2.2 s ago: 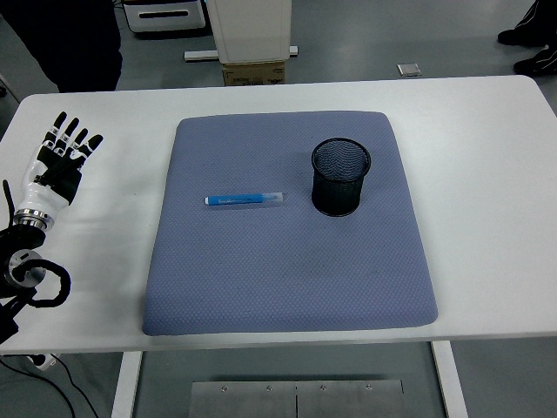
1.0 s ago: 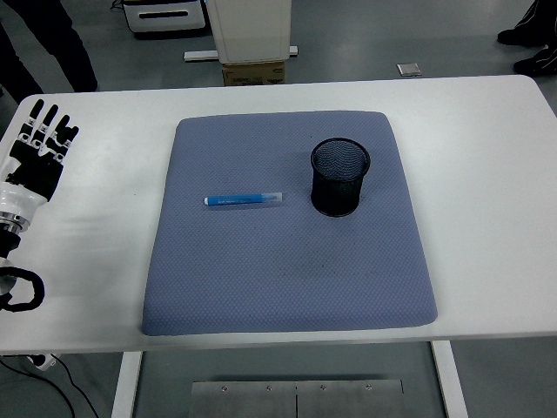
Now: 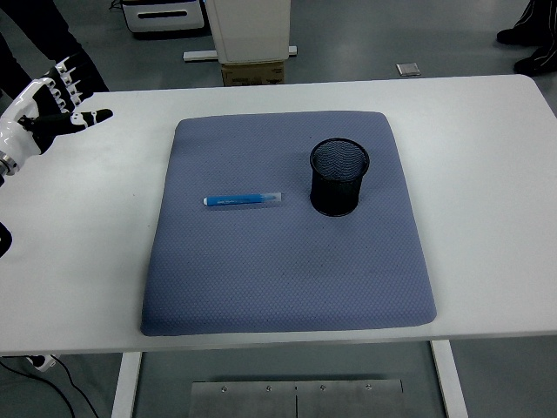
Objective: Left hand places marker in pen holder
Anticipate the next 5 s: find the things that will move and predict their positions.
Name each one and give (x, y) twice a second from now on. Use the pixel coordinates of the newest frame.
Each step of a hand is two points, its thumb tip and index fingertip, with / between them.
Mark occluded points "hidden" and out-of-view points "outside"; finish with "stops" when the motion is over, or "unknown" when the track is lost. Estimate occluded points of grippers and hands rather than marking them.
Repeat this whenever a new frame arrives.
blue marker with translucent cap: (244, 199) (244, 199) (244, 199) (244, 199) (244, 199) (244, 199) (244, 199) (244, 199) (243, 203) (241, 209) (240, 213)
black and white robot hand: (111, 113)/(85, 54) (157, 112)/(145, 42) (199, 156)/(210, 84) (214, 206)/(248, 143) (223, 220)/(266, 159) (223, 227)/(269, 170) (223, 231)/(272, 177) (224, 233)/(273, 181) (227, 229)/(268, 192) (231, 225)/(260, 205) (235, 225)/(262, 211)

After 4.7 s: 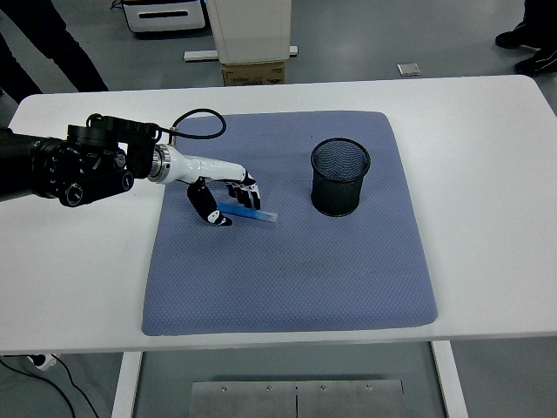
blue marker with translucent cap: (240, 212) (240, 214) (240, 217) (241, 217) (243, 216) (246, 210) (251, 205) (258, 199) (272, 184) (306, 155) (357, 129)
black and white robot hand: (231, 224)/(259, 208) (237, 225)/(264, 212) (242, 226)/(267, 216) (244, 225)/(263, 218) (244, 223)/(260, 220) (247, 218)/(260, 217) (251, 213)/(263, 212) (259, 206)/(270, 206) (275, 191)/(286, 189) (310, 161)/(321, 156) (361, 134)/(372, 125)

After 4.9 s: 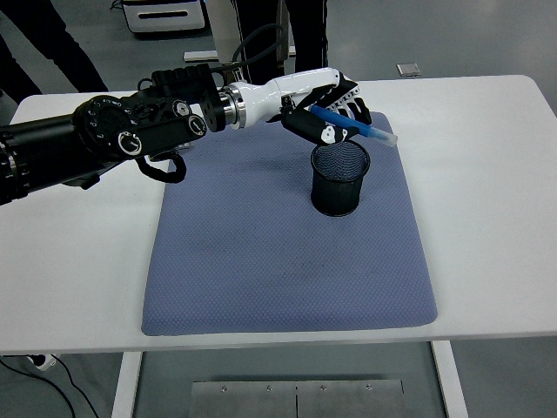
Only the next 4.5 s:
blue marker with translucent cap: (353, 125) (375, 146) (383, 137) (379, 146) (352, 167) (334, 177) stops
black and white robot hand: (358, 131)/(369, 122) (379, 150)/(386, 142) (385, 139)/(392, 129) (382, 135)/(390, 123) (379, 133)/(389, 115) (341, 116)/(341, 58) (263, 98)/(243, 28) (187, 102)/(155, 53) (113, 106)/(75, 67) (98, 117)/(60, 82)

